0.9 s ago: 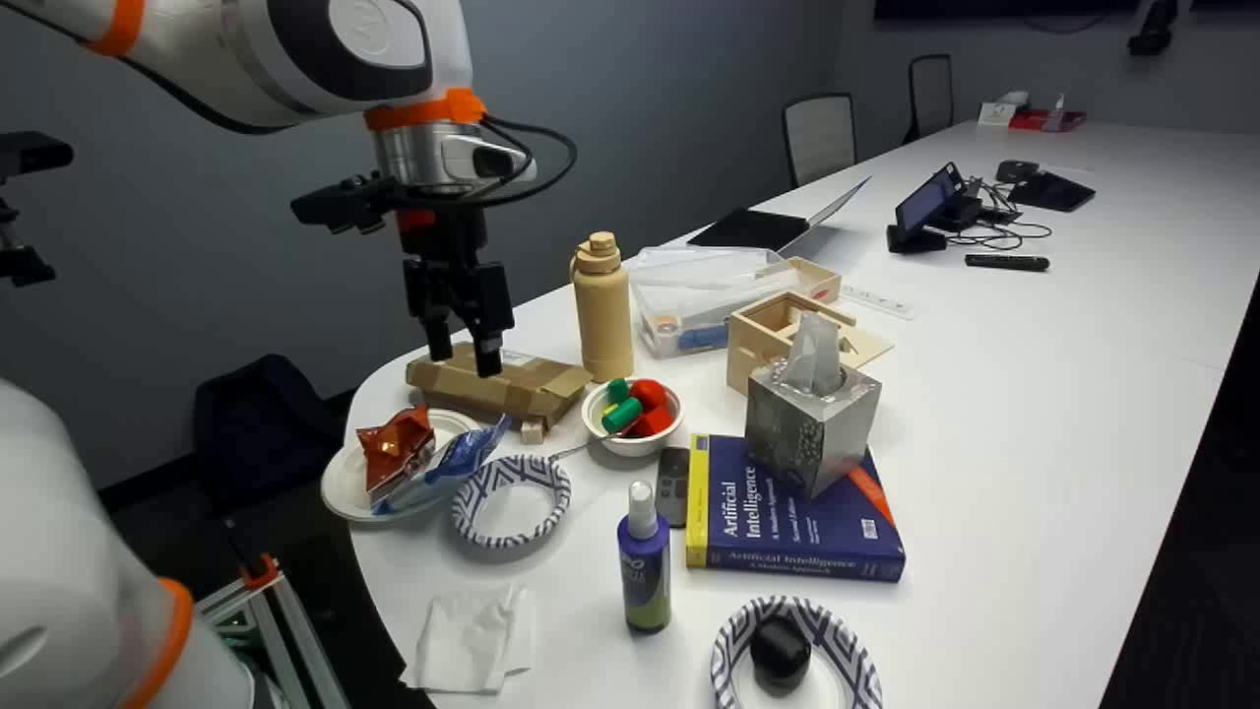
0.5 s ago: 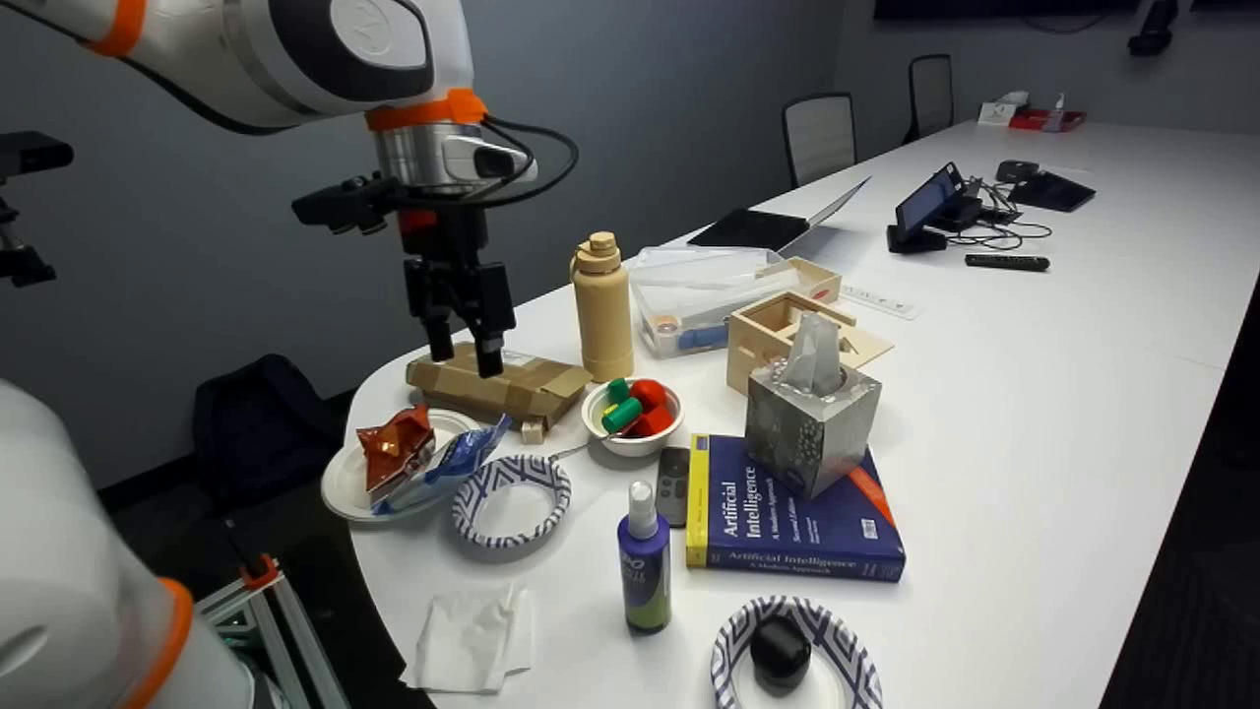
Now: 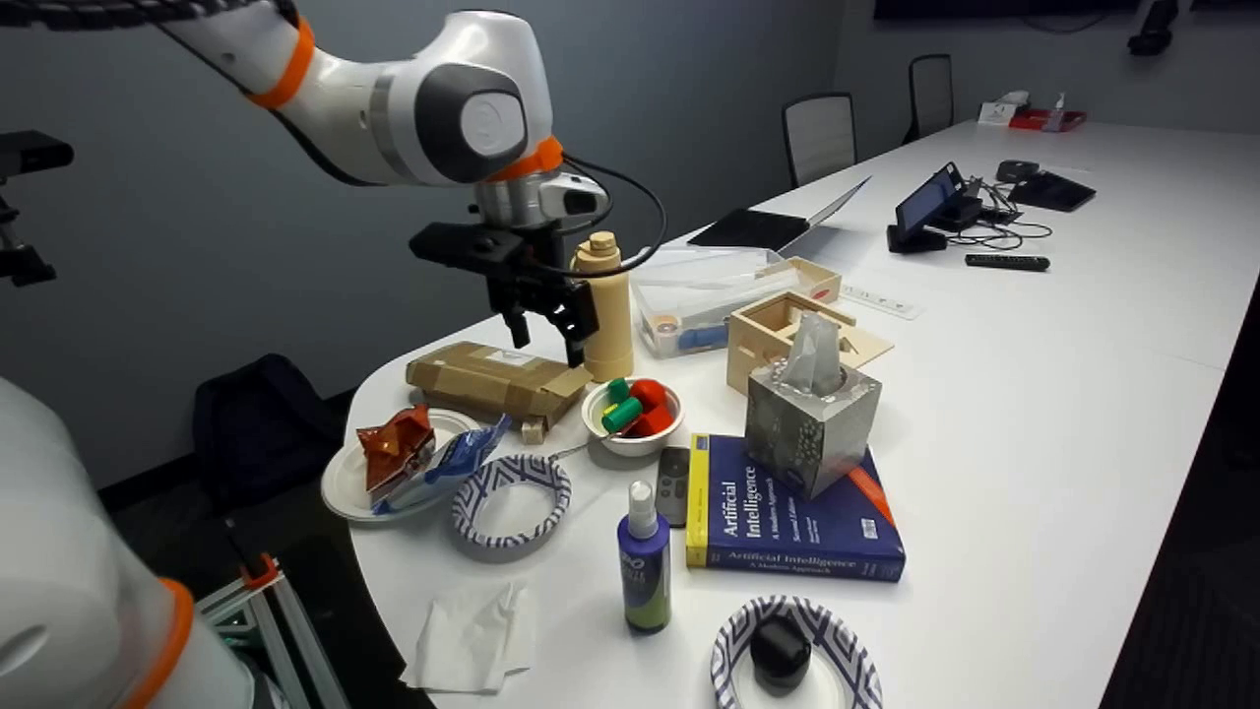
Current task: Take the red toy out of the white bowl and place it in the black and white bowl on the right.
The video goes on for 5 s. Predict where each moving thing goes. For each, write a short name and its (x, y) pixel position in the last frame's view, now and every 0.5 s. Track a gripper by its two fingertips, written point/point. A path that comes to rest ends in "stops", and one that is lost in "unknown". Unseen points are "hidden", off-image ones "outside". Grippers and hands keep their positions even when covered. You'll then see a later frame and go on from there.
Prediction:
red toy strawberry: (648, 396) (648, 396) (648, 396) (648, 396) (648, 396) (648, 396) (650, 397) (652, 398) (671, 374) (717, 349) (739, 409)
gripper: (577, 364)/(526, 348) (624, 365)/(575, 348) (645, 369)/(597, 353) (661, 385)/(615, 367) (671, 393)/(625, 375) (669, 396)/(633, 381) (657, 392)/(647, 387) (656, 393)/(649, 390) (671, 362)/(664, 360) (733, 324)/(727, 322) (779, 355)/(774, 352)

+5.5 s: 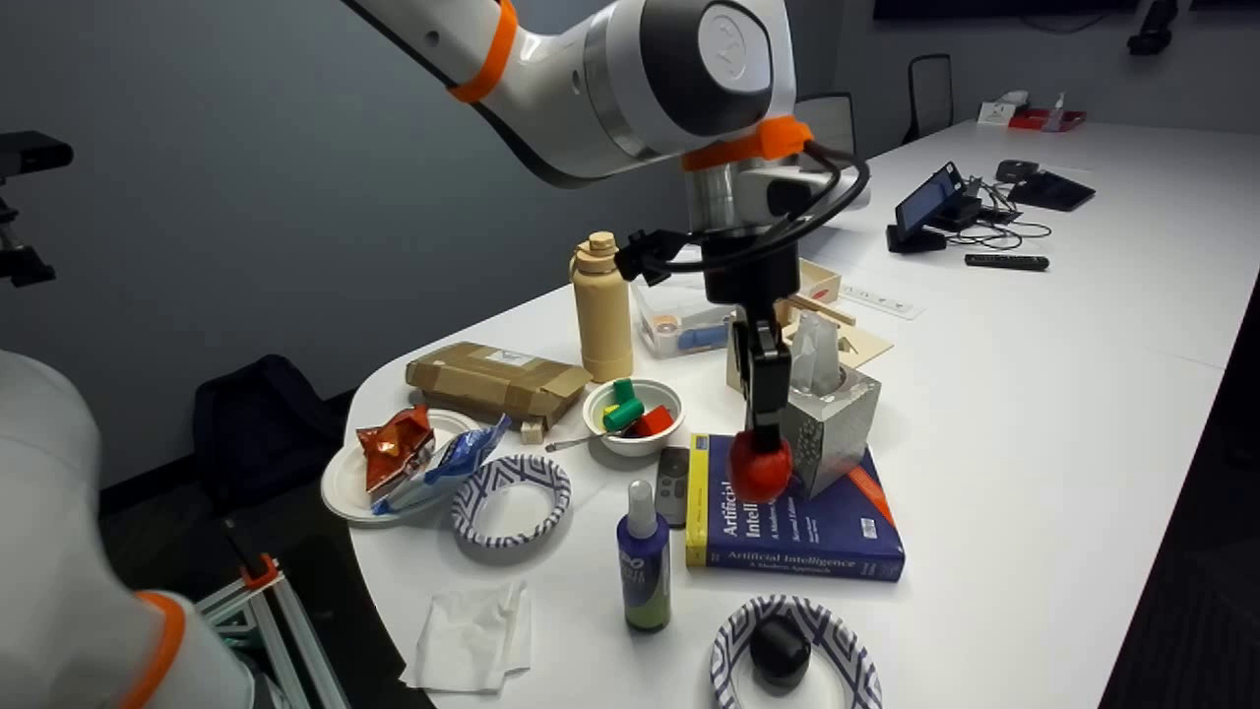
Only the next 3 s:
red toy strawberry: (760, 465) (778, 547) (798, 605) (817, 641) (816, 666) (809, 688) (803, 707)
gripper: (770, 450)/(767, 445) (780, 535)/(779, 528) (810, 589)/(810, 581) (828, 626)/(828, 617) (834, 650)/(832, 616) (844, 587)/(834, 531) (818, 434)/(796, 388)

